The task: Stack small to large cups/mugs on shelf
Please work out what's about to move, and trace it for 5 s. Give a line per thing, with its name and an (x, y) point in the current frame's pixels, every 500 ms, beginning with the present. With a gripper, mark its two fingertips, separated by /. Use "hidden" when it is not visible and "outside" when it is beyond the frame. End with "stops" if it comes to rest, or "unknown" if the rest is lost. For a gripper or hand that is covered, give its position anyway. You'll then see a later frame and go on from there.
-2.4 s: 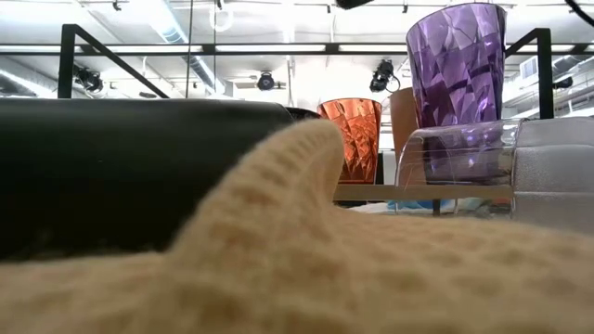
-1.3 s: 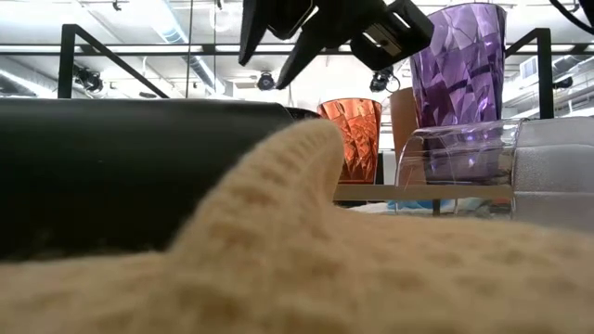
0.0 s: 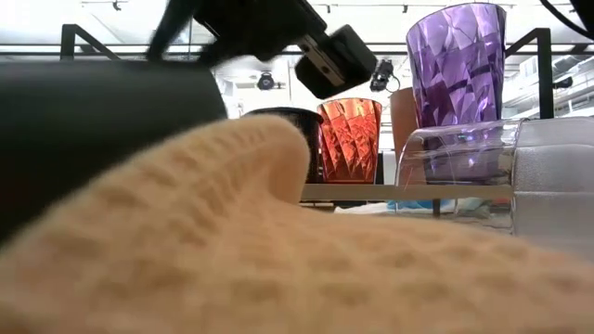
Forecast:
tall black tumbler: (65, 158) (120, 108) (187, 68) (252, 50) (289, 44) (313, 14) hidden hidden hidden hidden hidden
tan waffle cloth: (278, 255) (293, 257) (302, 258) stops
robot's right gripper: (148, 64)/(173, 83) (129, 25)/(131, 26) outside outside outside outside outside outside outside outside outside

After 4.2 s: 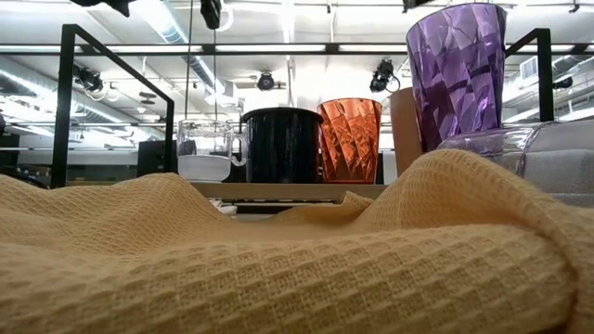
tall black tumbler: hidden hidden hidden hidden hidden hidden (320, 2) (337, 39) (345, 56) (363, 86) (359, 93)
robot's right gripper: outside outside outside outside outside outside outside outside outside (356, 16)/(356, 16) (352, 26)/(352, 26)

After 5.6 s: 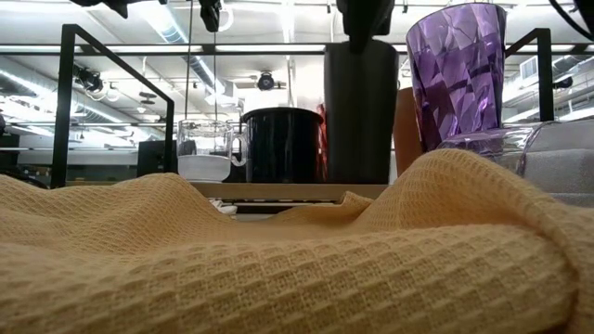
robot's right gripper: (351, 44)/(351, 44) (357, 39)/(357, 42) (358, 32)/(359, 45) (356, 21)/(357, 34) outside outside outside (483, 75)/(483, 78) (456, 109)/(459, 111) (447, 141)/(450, 143) (447, 149)/(455, 152)

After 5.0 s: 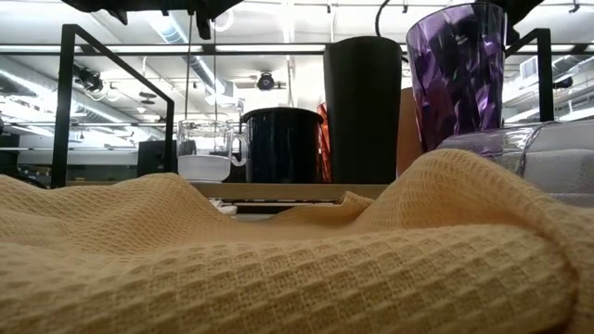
robot's right gripper: (447, 149)/(455, 152) (431, 166)/(439, 168) (414, 152)/(421, 154) (424, 145)/(431, 148) (437, 138)/(444, 144) (436, 152)/(444, 157) (432, 160)/(439, 162) (414, 154)/(422, 156) (393, 170)/(400, 172) (376, 151)/(383, 154) (380, 154)/(387, 156)

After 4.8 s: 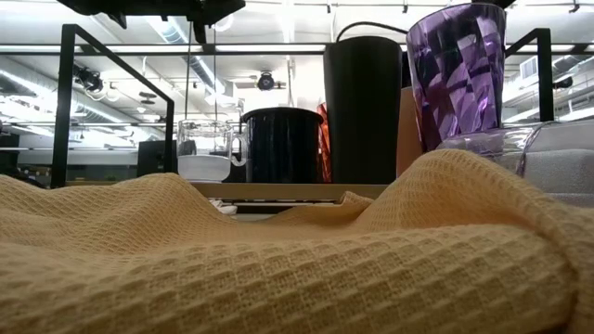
robot's left gripper: (245, 2)/outside (245, 1)/outside (245, 1)/outside (245, 0)/outside (245, 0)/outside outside outside outside outside outside outside
robot's right gripper: (379, 153)/(386, 156) (379, 152)/(386, 155) (391, 155)/(399, 158) (394, 156)/(405, 159) (395, 167)/(408, 170) (394, 162)/(395, 162) (374, 36)/(375, 37) outside outside outside outside

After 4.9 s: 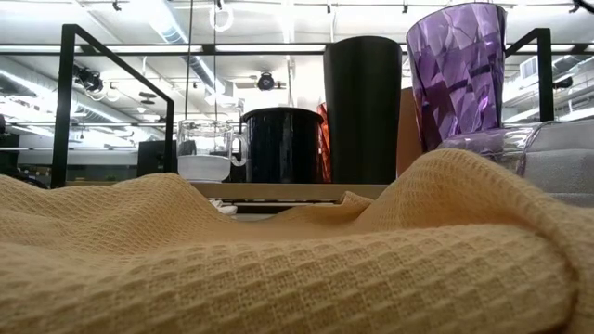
light blue mug: hidden hidden (208, 2) (209, 23) (211, 44) (215, 67) (235, 94) (241, 108) (235, 111) (228, 113) (231, 116)
robot's right gripper: outside outside outside (257, 35)/(259, 36) (264, 57)/(265, 58) (271, 74)/(272, 75) (291, 105)/(293, 105) (294, 118)/(296, 118) (281, 120)/(282, 121) stops

